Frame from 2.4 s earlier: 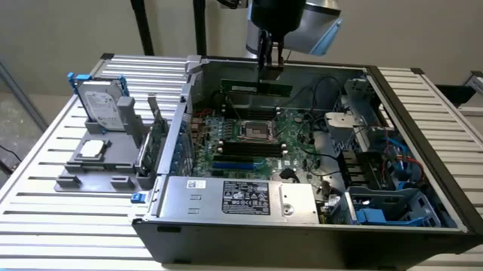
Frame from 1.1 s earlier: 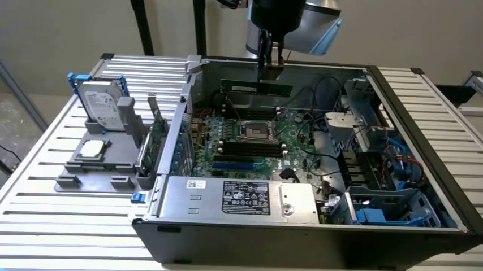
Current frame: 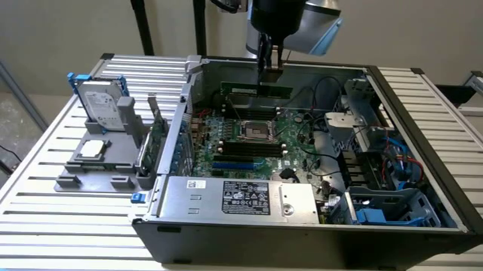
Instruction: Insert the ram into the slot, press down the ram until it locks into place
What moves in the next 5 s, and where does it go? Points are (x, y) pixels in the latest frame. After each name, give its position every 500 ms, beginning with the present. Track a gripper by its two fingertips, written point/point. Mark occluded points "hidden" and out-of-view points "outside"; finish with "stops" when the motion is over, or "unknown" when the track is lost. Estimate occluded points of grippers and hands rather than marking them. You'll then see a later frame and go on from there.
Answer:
green RAM stick: (256, 90) (256, 94) (256, 98) (255, 102) (255, 105) (255, 109) (254, 112) (254, 115) (255, 118) (255, 121) (256, 124)
gripper: (264, 87)/(264, 88) (263, 90)/(263, 92) (263, 94)/(263, 95) (262, 98)/(262, 99) (261, 101)/(261, 102) (261, 105)/(261, 106) (260, 108)/(261, 109) (260, 111)/(260, 112) (260, 115)/(260, 116) (260, 117)/(260, 119) (261, 120)/(261, 121)

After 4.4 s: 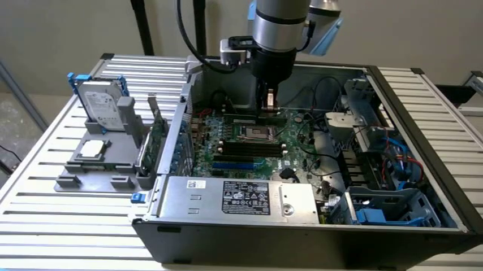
green RAM stick: (255, 120) (256, 123) (256, 126) (257, 130) (257, 134) (256, 137) (255, 139) (254, 141) stops
gripper: (260, 117)/(260, 118) (261, 120)/(261, 121) (261, 122)/(261, 123) (262, 125)/(262, 126) (262, 129)/(262, 130) (261, 132)/(261, 133) (259, 134)/(259, 135) (259, 136)/(259, 137) stops

